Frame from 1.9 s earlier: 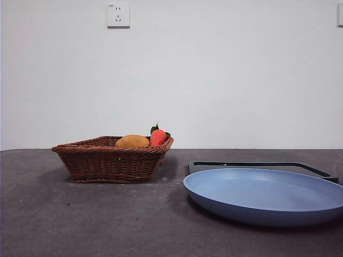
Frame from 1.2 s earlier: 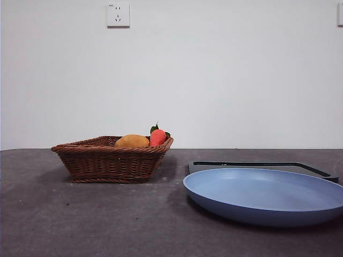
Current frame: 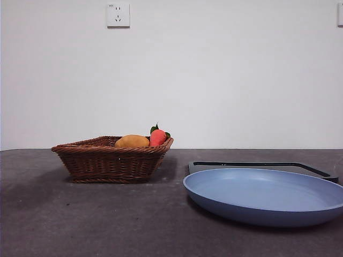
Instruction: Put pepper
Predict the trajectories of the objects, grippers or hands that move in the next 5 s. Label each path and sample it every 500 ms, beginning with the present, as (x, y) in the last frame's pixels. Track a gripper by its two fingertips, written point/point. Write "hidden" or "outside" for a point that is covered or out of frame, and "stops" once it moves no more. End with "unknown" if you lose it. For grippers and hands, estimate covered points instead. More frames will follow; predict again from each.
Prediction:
blue plate: (268, 197) (268, 197) (268, 197) (268, 197) (268, 197) (270, 148) (289, 75) (296, 46) (297, 45) (297, 45) (297, 48)
left gripper: outside outside outside outside outside (2, 33)/(29, 8) (72, 73)/(102, 64) (106, 133)/(134, 133) (114, 153)/(140, 154) (111, 160)/(135, 161) (109, 156)/(124, 156)
right gripper: outside outside (328, 82)/(342, 86) (316, 148)/(342, 153) (319, 194)/(340, 202) (324, 141)/(333, 148) outside outside outside outside outside

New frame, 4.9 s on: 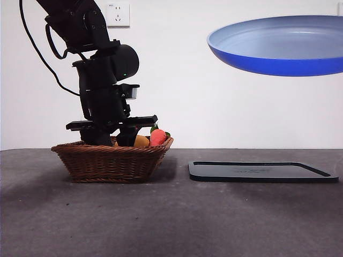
blue plate: (297, 46) (294, 57) (274, 98) (261, 125) (264, 128) (266, 130) (262, 131) (254, 147) (252, 160) (252, 163) (252, 163)
green pepper: hidden (118, 128) (189, 86) (237, 82) (249, 118) (253, 119) (252, 124) (247, 144) (246, 157) (247, 160) (247, 160)
left gripper: (109, 162)/(123, 162) (111, 129)/(127, 133) (179, 90)/(201, 95) (225, 88)/(251, 94) (232, 120)/(259, 124) (229, 71)/(256, 64) outside outside outside outside outside
right gripper: outside outside outside (317, 124)/(323, 129) (322, 124)/(328, 130) (327, 124)/(332, 130) (316, 126)/(320, 132) (299, 146)/(303, 151) (293, 160)/(301, 166) (294, 123)/(307, 131) outside

